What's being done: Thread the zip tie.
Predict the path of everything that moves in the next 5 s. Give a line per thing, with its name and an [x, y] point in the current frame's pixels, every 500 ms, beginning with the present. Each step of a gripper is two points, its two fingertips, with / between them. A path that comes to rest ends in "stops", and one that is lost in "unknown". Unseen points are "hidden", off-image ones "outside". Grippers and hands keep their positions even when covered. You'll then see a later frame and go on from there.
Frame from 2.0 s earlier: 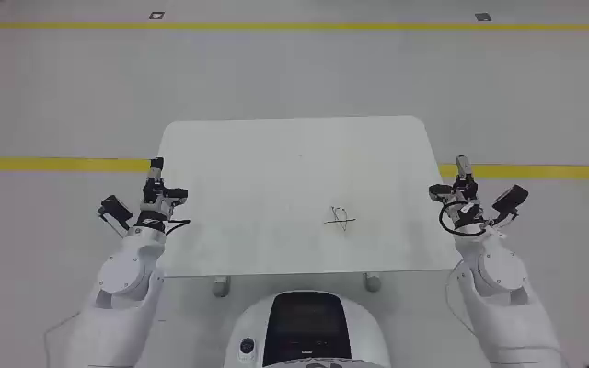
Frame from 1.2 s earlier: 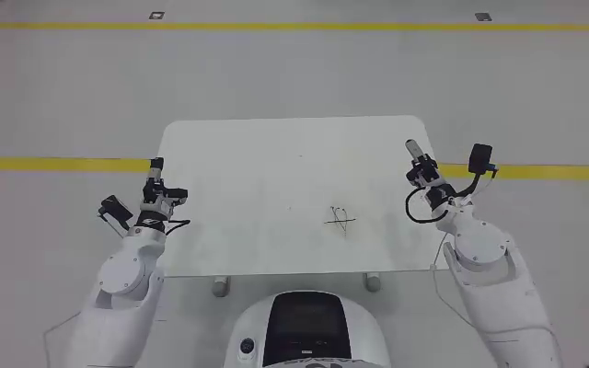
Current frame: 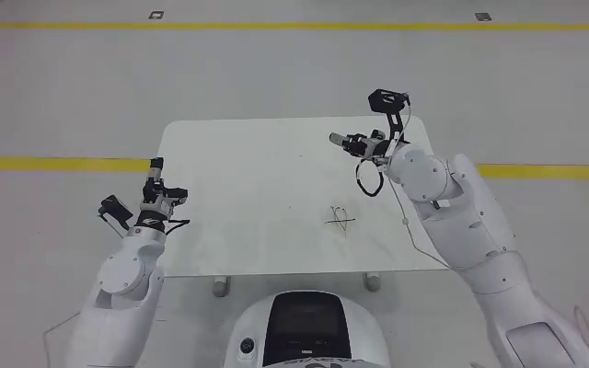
robot's right gripper: [327, 138]/[371, 142] [321, 139]/[366, 140] [322, 147]/[370, 143] [313, 162]/[360, 155] [318, 168]/[364, 160] [316, 198]/[359, 186] [310, 201]/[354, 193] [305, 212]/[349, 208] [304, 216]/[347, 209] stops

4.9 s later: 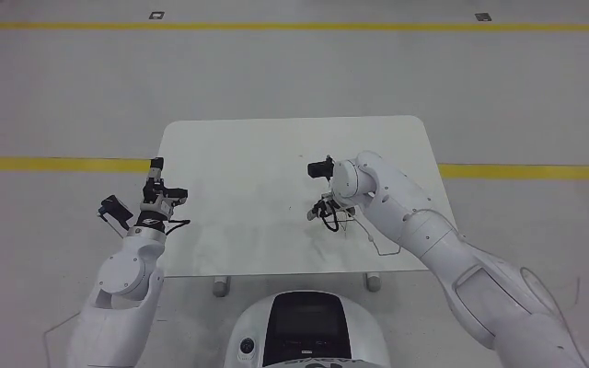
black zip tie: [338, 219] [338, 219] [338, 219] [338, 219] [338, 219] [338, 219] [336, 218] [330, 215] [325, 213] [315, 207] [303, 199]
robot's left gripper: [179, 191]/[156, 159] [179, 191]/[156, 159] [179, 191]/[157, 159] [179, 191]/[156, 159] [179, 191]/[157, 159] [179, 191]/[157, 159] [179, 191]/[156, 159] [179, 191]/[156, 159] [179, 191]/[157, 159] [179, 191]/[156, 159] [197, 193]/[185, 161]
robot's right gripper: [305, 219]/[348, 210] [320, 218]/[346, 211] [329, 217]/[336, 214] [332, 217]/[338, 215] [335, 217]/[337, 217] [336, 218]/[336, 218] [335, 217]/[336, 217] [334, 219]/[334, 218] [329, 215]/[329, 215] [309, 203]/[310, 203] [296, 192]/[296, 193]

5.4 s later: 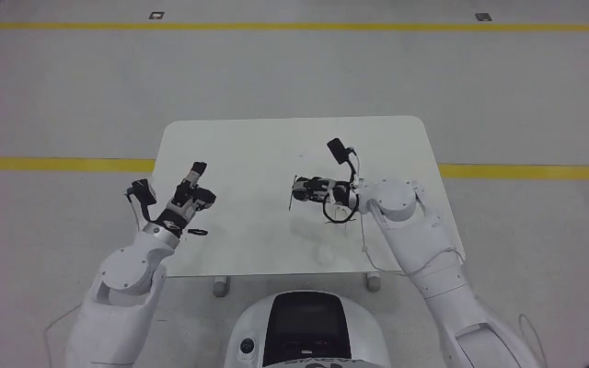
black zip tie: [293, 192] [283, 184] [278, 177] [274, 175] [272, 177] [271, 179] [271, 180] [272, 181] [273, 181] [270, 182] [267, 184]
robot's left gripper: [207, 193]/[200, 163] [229, 203]/[223, 172] [249, 207]/[239, 176] [252, 202]/[242, 172] [254, 198]/[245, 169] [256, 197]/[248, 169] [257, 196]/[251, 169] [262, 187]/[261, 180] [263, 187]/[263, 187] [261, 190]/[261, 190] [257, 189]/[257, 189]
robot's right gripper: [292, 187]/[292, 187] [282, 177]/[283, 177] [278, 168]/[278, 168] [276, 172]/[277, 172] [275, 173]/[275, 173] [272, 175]/[273, 175] [273, 175]/[273, 176] [273, 176]/[273, 176] [276, 177]/[276, 177] [283, 167]/[290, 186] [288, 164]/[297, 192]

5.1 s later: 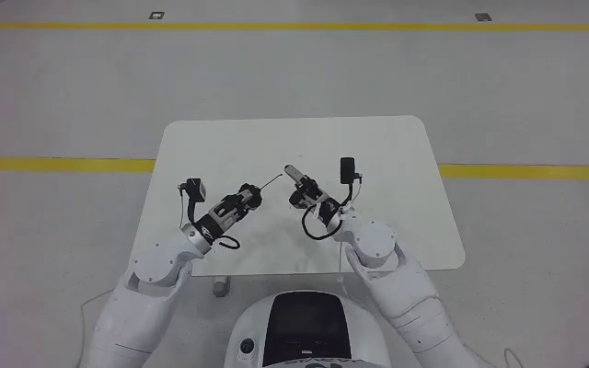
black zip tie: [267, 184] [261, 196] [255, 208] [255, 208] [255, 208] [255, 208] [255, 208] [255, 208] [255, 209] [256, 210] [257, 205]
robot's left gripper: [257, 189]/[257, 188] [245, 197]/[245, 197] [241, 211]/[241, 211] [241, 211]/[241, 211] [241, 211]/[241, 211] [241, 211]/[241, 211] [241, 211]/[241, 211] [241, 211]/[241, 211] [241, 211]/[241, 211] [241, 211]/[241, 211] [239, 221]/[229, 205]
robot's right gripper: [287, 166]/[295, 195] [286, 165]/[290, 200] [291, 162]/[285, 209] [292, 166]/[284, 213] [287, 170]/[279, 212] [272, 196]/[272, 200] [273, 199]/[274, 206] [270, 200]/[270, 208] [268, 203]/[268, 204] [269, 205]/[269, 206] [272, 197]/[272, 197]

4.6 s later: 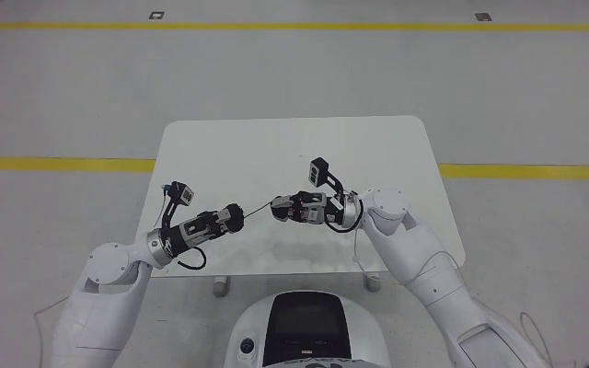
black zip tie: [256, 211] [257, 203] [251, 209] [248, 208] [245, 209] [244, 210] [243, 213] [242, 216] [241, 217] [239, 218] [222, 224]
robot's left gripper: [242, 213]/[240, 209] [238, 222]/[228, 205] [244, 219]/[229, 198] [248, 218]/[233, 197] [249, 215]/[236, 194] [254, 208]/[251, 200] [255, 208]/[254, 205] [255, 210]/[255, 210] [252, 212]/[252, 212] [251, 212]/[251, 212] [231, 220]/[231, 220]
robot's right gripper: [270, 204]/[270, 205] [272, 196]/[272, 197] [265, 204]/[265, 205] [261, 201]/[261, 202] [257, 204]/[257, 205] [258, 206]/[258, 207] [258, 212]/[258, 212] [256, 214]/[256, 215] [269, 195]/[268, 229] [271, 192]/[271, 229] [282, 192]/[309, 212]

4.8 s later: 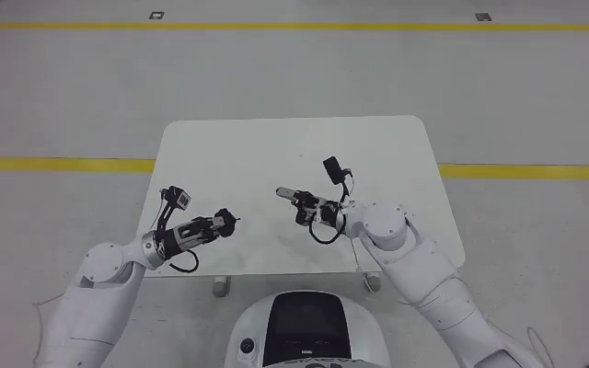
black zip tie: [223, 224] [220, 224] [209, 219] [209, 215] [209, 211] stops
robot's left gripper: [234, 218]/[234, 218] [232, 218]/[232, 218] [221, 213]/[220, 213] [222, 206]/[221, 206] stops
robot's right gripper: [277, 190]/[299, 215] [286, 189]/[314, 207] [301, 185]/[336, 197] [303, 194]/[343, 199] [308, 205]/[350, 207] [305, 214]/[347, 215] [312, 211]/[351, 210] [326, 214]/[338, 214] [328, 216]/[335, 215] [329, 215]/[337, 215] [333, 215]/[334, 215]

